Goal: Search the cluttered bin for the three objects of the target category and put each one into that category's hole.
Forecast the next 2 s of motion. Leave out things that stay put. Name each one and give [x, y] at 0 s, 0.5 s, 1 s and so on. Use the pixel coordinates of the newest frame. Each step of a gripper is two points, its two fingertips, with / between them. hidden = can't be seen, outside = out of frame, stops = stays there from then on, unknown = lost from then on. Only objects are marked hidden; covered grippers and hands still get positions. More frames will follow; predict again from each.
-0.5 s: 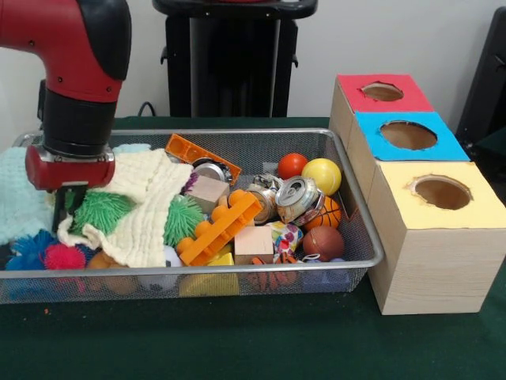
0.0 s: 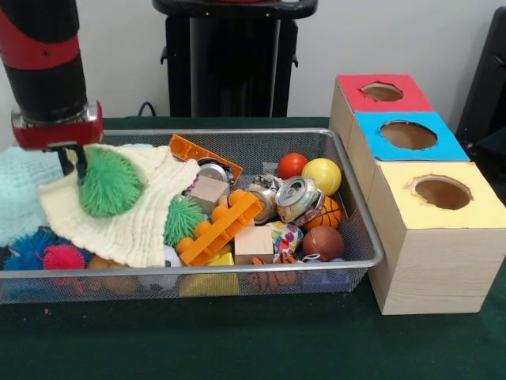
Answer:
cream cloth: [121, 204] [151, 193] [260, 177] [287, 200] [295, 208]
green spiky ball: [109, 182] [180, 153] [313, 135] [339, 201] [340, 210]
robot gripper: [82, 179]/[70, 176] [150, 134]/[167, 133] [290, 110]/[307, 102] [330, 109]/[369, 100] [270, 117]/[313, 111]

